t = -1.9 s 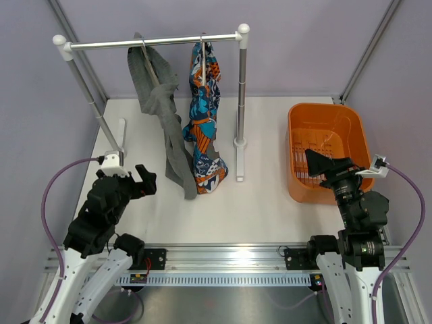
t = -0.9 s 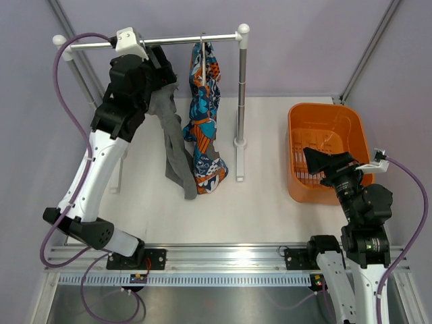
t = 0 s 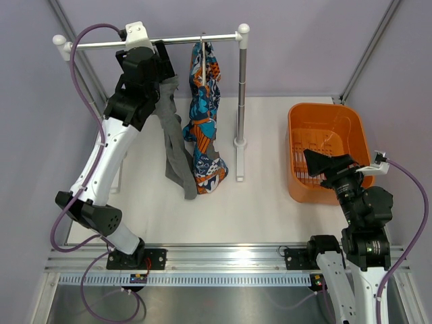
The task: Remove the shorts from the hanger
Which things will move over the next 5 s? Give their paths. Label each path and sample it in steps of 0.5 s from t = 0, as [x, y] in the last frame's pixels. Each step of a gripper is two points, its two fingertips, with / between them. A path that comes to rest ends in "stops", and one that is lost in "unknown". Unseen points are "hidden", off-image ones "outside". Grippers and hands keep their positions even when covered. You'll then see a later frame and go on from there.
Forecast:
gray shorts: [165, 118] [165, 118] [165, 119] [161, 110] [160, 124] [158, 161] [166, 199] [194, 202] [203, 196] stops
gray hanger: [149, 71] [149, 71] [151, 70] [149, 65] [152, 79] [150, 130] [173, 179] [208, 183] [218, 177] stops
blue and orange patterned shorts: [205, 122] [205, 122] [205, 122] [205, 122] [205, 122] [206, 122] [209, 123] [215, 113] stops
robot's left gripper: [140, 66]/[163, 60] [145, 65]/[155, 62] [151, 63]/[151, 63] [146, 56]/[146, 56] [149, 69]/[149, 69] [145, 118]/[145, 118] [179, 174]/[179, 174] [218, 190]/[218, 190] [224, 167]/[224, 167] stops
robot's right gripper: [307, 149]/[321, 157] [306, 150]/[320, 158] [306, 150]/[320, 158] [304, 149]/[318, 158] [302, 148]/[316, 156] [291, 152]/[306, 156] [281, 154]/[293, 156] [262, 165]/[272, 162] [243, 167]/[261, 167] [236, 164]/[255, 164] [235, 162]/[255, 162]

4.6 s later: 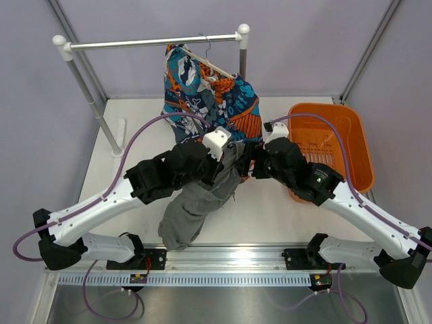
gray shorts: [203, 194] [203, 194] [200, 195] [196, 197] [200, 198] [198, 206] [229, 186] [341, 136] [352, 119] [333, 117] [327, 145]
gray hanger: [217, 174] [217, 174] [215, 176] [207, 176] [209, 166] [203, 134] [170, 92] [176, 133] [177, 146] [178, 152] [174, 149]
robot's left gripper: [223, 166]/[223, 166] [222, 166]/[222, 166] [221, 169]/[221, 169] [213, 176]/[213, 176] [198, 176]/[199, 177] [201, 142]/[201, 142] [164, 98]/[165, 98] [171, 137]/[172, 137] [176, 147]/[176, 147] [176, 155]/[176, 155] [172, 151]/[172, 151]
robot's right gripper: [235, 164]/[255, 163] [235, 162]/[254, 161] [240, 159]/[250, 159] [249, 156]/[249, 156] [257, 152]/[257, 152] [216, 175]/[216, 175] [254, 141]/[254, 141] [409, 62]/[409, 62] [424, 9]/[424, 9] [358, 55]/[358, 55] [323, 108]/[345, 120]

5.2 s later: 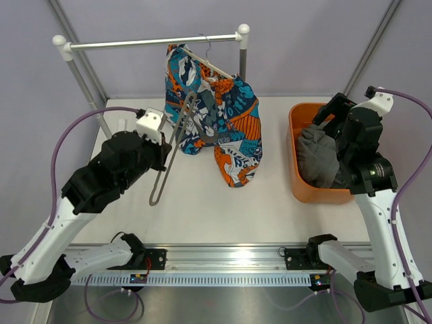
gray hanger: [172, 148] [167, 122] [159, 100] [152, 79] [147, 67] [146, 72] [147, 83] [139, 82] [140, 65] [146, 55] [147, 67]
robot's left gripper: [170, 146]/[171, 146] [166, 120]/[166, 120] [154, 90]/[154, 90] [150, 74]/[150, 74] [143, 61]/[143, 61] [141, 62]/[142, 62] [145, 77]/[145, 77] [136, 81]/[136, 81] [136, 60]/[136, 60] [144, 52]/[144, 52] [145, 67]/[146, 67]
robot's right gripper: [322, 108]/[345, 120] [315, 112]/[337, 121] [303, 115]/[324, 122] [299, 112]/[320, 117] [296, 110]/[318, 116] [295, 108]/[317, 113] [293, 113]/[314, 117] [291, 114]/[312, 119] [291, 114]/[311, 119] stops

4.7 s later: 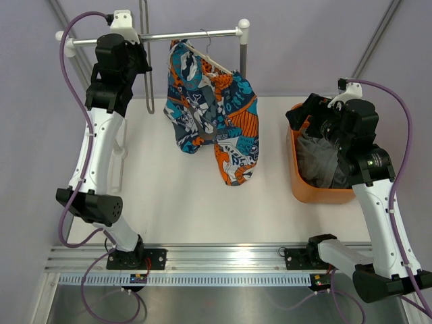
gray hanger: [146, 55] [148, 78] [148, 89] [154, 115] [174, 150] [192, 167] [198, 171] [205, 176] [206, 177] [203, 179] [198, 182]
robot's left gripper: [144, 53]/[144, 53] [147, 74]/[147, 74] [146, 81]/[146, 81] [150, 109]/[150, 109] [169, 148]/[169, 148] [184, 166]/[184, 166] [189, 169]/[189, 169] [198, 174]/[198, 174] stops
robot's right gripper: [288, 113]/[309, 117] [288, 115]/[308, 119] [288, 116]/[309, 119] [287, 118]/[308, 122] [280, 121]/[299, 121] [271, 127]/[286, 122] [248, 143]/[259, 128] [240, 139]/[245, 130] [247, 142]/[249, 140] [251, 149]/[253, 147] [250, 152]/[252, 151]

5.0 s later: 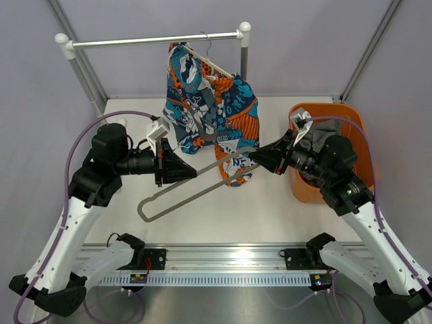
gray hanger: [198, 182] [192, 180] [190, 173] [169, 157] [146, 127] [142, 89] [144, 76] [146, 67] [144, 73] [140, 80] [139, 77]
robot's left gripper: [197, 173]/[197, 173] [195, 169]/[195, 169] [192, 164]/[192, 164] [174, 146]/[174, 146] [145, 113]/[146, 113] [141, 72]/[141, 72] [141, 53]/[141, 53] [144, 54]/[144, 54] [142, 61]/[142, 61] [137, 67]/[139, 66] [119, 67]/[135, 65]
robot's right gripper: [250, 153]/[252, 151] [250, 158]/[251, 157] [251, 150]/[262, 143] [270, 135]/[287, 131] [272, 132]/[290, 129] [269, 128]/[289, 125] [268, 130]/[289, 126] [268, 130]/[288, 127] [267, 132]/[287, 128] [267, 133]/[287, 129] [262, 125]/[282, 123]

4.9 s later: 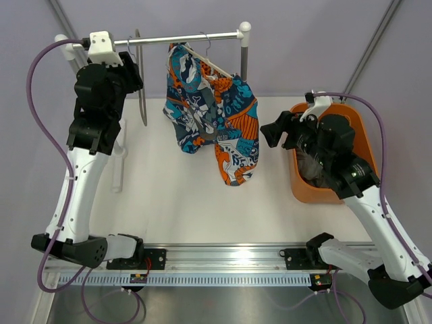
blue and orange patterned shorts: [213, 113] [213, 113] [213, 114] [213, 116] [213, 120] [215, 122] [214, 121] [212, 120] [206, 120] [195, 127] [186, 151]
cream hanger: [207, 64] [207, 64] [206, 64] [205, 65] [205, 66] [205, 66] [205, 66] [205, 64] [202, 66] [195, 72] [195, 106]
robot's left gripper: [120, 67]/[136, 65] [102, 70]/[121, 67] [164, 73]/[185, 75] [187, 64]/[211, 64] [192, 61]/[216, 61] [201, 61]/[215, 62] [200, 65]/[213, 65] [200, 66]/[209, 67] [201, 66]/[201, 66] [191, 69]/[192, 69] [195, 104]/[195, 105]
robot's right gripper: [262, 127]/[282, 125] [271, 95]/[284, 97] [255, 88]/[266, 90] [233, 102]/[243, 103] [221, 108]/[232, 108] [218, 109]/[229, 110] [218, 111]/[229, 111] [218, 111]/[229, 111] [218, 111]/[229, 111] [225, 108]/[237, 108] [241, 108]/[255, 107]

